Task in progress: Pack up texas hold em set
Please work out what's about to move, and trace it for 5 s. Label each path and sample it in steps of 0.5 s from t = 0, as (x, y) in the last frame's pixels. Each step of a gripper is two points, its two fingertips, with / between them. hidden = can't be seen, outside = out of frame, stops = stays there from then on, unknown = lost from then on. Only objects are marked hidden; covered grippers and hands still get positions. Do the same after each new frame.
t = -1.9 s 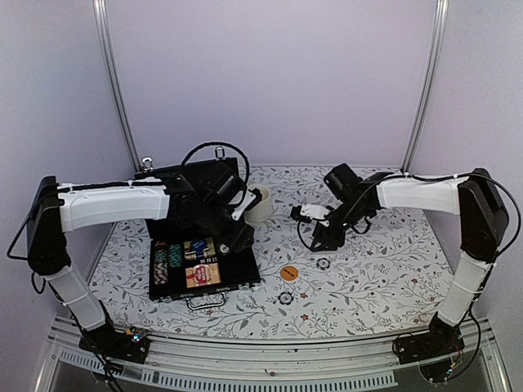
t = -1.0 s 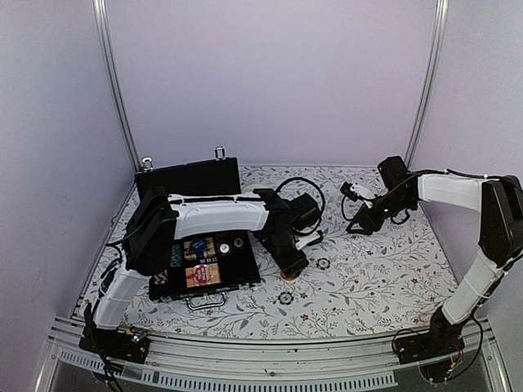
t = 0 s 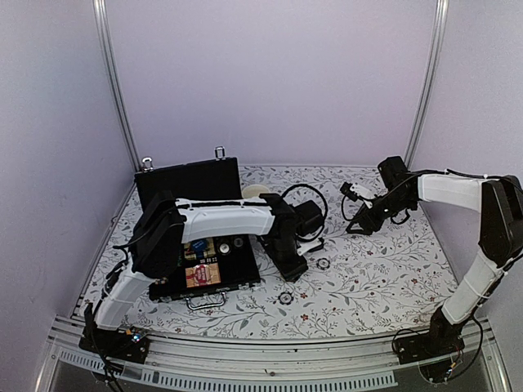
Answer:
robot's left gripper: (284, 267)/(295, 282) (285, 268)/(293, 279) (273, 246)/(283, 257) (205, 255)/(216, 265) (196, 262)/(209, 272) (199, 250)/(215, 262) (255, 236)/(269, 250) (283, 274)/(291, 292) (275, 280)/(282, 298) (263, 257)/(275, 277) (246, 247)/(263, 263)
robot's right gripper: (348, 230)/(355, 221) (348, 230)/(354, 221) (347, 232)/(353, 223) (347, 233)/(353, 224) (346, 236)/(352, 227) (345, 236)/(351, 228) (344, 236)/(349, 227) (342, 238)/(348, 229) (340, 229)/(348, 216) (329, 248)/(333, 229) (326, 270)/(328, 253)

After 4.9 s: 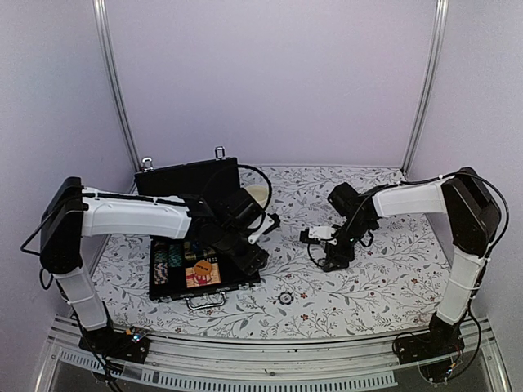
robot's left gripper: (248, 248)/(264, 264) (236, 239)/(255, 253) (232, 239)/(251, 253) (217, 224)/(237, 236) (217, 225)/(237, 238) (218, 226)/(237, 239) (218, 227)/(237, 240) (203, 224)/(224, 234) (196, 225)/(217, 233) stops
robot's right gripper: (326, 270)/(327, 252) (322, 270)/(323, 255) (317, 269)/(318, 262) (318, 279)/(317, 266) (338, 271)/(340, 257) (343, 273)/(345, 261) (334, 268)/(335, 260) (298, 291)/(296, 282) (286, 298)/(284, 288) (288, 301)/(286, 292) (287, 300)/(284, 287)

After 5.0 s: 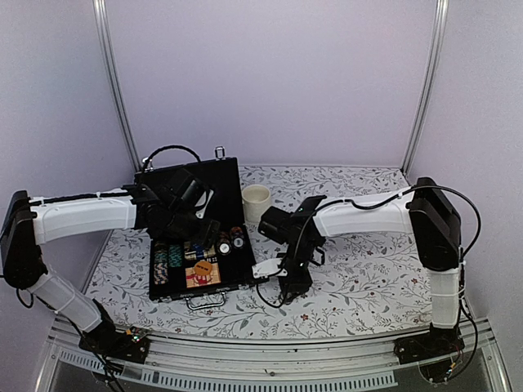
robot's left gripper: (197, 228)/(218, 236) (249, 243)/(266, 256) (293, 281)/(300, 301) (287, 286)/(291, 305) (286, 292)/(288, 309) (285, 293)/(287, 308) (283, 292)/(285, 307) (285, 293)/(287, 307) (285, 294)/(287, 306) (267, 279)/(271, 292) (188, 274)/(197, 282)
robot's right gripper: (287, 300)/(284, 287) (327, 251)/(328, 240) (348, 228)/(354, 219) (348, 230)/(353, 221) (347, 233)/(352, 224) (346, 235)/(352, 227) (346, 237)/(352, 229) (345, 240)/(351, 232) (344, 242)/(349, 234) stops

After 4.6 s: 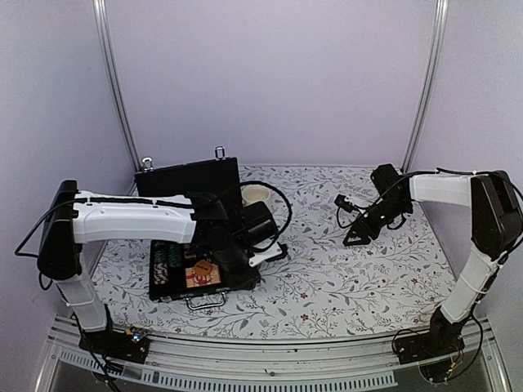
black and white poker chip: hidden hidden (165, 285) (166, 286) (166, 287) (158, 287) (149, 288) stops
black and white poker chip: hidden hidden (165, 287) (166, 288) (166, 289) (158, 289) (149, 289) stops
robot's left gripper: (245, 275)/(251, 287) (179, 274)/(189, 282) (161, 278)/(172, 286) (160, 287)/(171, 293) (162, 286)/(174, 291) (157, 286)/(171, 291) (139, 285)/(154, 291) (146, 274)/(164, 280) (140, 288)/(158, 289) (137, 291)/(153, 292) (141, 287)/(154, 289)
robot's right gripper: (344, 244)/(349, 236) (343, 244)/(348, 236) (343, 245)/(347, 237) (342, 248)/(346, 240) (341, 249)/(346, 241) (341, 250)/(345, 242) (340, 252)/(344, 244) (339, 252)/(343, 245) (337, 254)/(341, 246) (336, 255)/(339, 247) (335, 259)/(339, 251)

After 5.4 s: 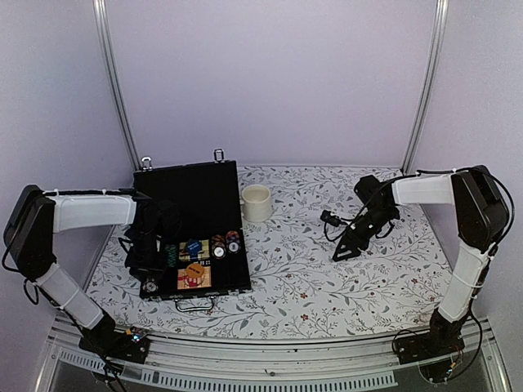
robot's left gripper: (143, 282)/(157, 284) (141, 281)/(154, 283) (143, 291)/(160, 291) (146, 289)/(163, 290) (151, 269)/(168, 268) (147, 265)/(164, 265) (128, 280)/(146, 281) (125, 288)/(142, 290) (130, 286)/(147, 289) (140, 273)/(157, 274) (142, 282)/(156, 282)
robot's right gripper: (334, 259)/(338, 252) (333, 261)/(336, 254) (332, 262)/(335, 254) (332, 263)/(335, 255) (332, 265)/(335, 257) (331, 265)/(334, 258) (331, 267)/(334, 260) (331, 268)/(333, 260) stops

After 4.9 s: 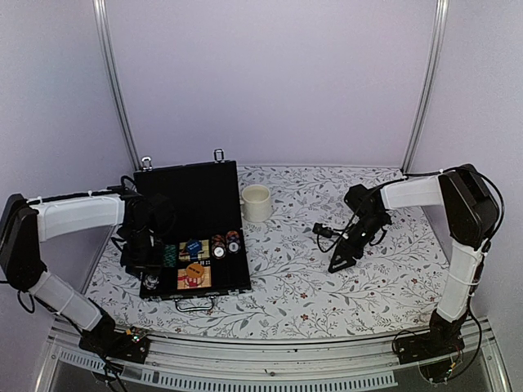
black and white poker chip: (150, 283) hidden hidden hidden hidden (155, 271) stops
black and white poker chip: (150, 282) hidden hidden hidden hidden (155, 271) stops
robot's left gripper: (140, 278)/(155, 279) (143, 287)/(162, 285) (146, 290)/(165, 287) (152, 280)/(170, 276) (155, 269)/(172, 266) (155, 268)/(171, 266) (158, 258)/(174, 256) (150, 177)/(171, 172) (110, 153)/(122, 142) (138, 172)/(147, 163) (147, 178)/(156, 172)
robot's right gripper: (330, 271)/(333, 264) (329, 272)/(332, 265) (329, 272)/(332, 265) (329, 274)/(331, 267) (329, 274)/(331, 267) (329, 274)/(331, 267) (328, 274)/(330, 267) (320, 249)/(322, 241) (320, 244)/(322, 236) stops

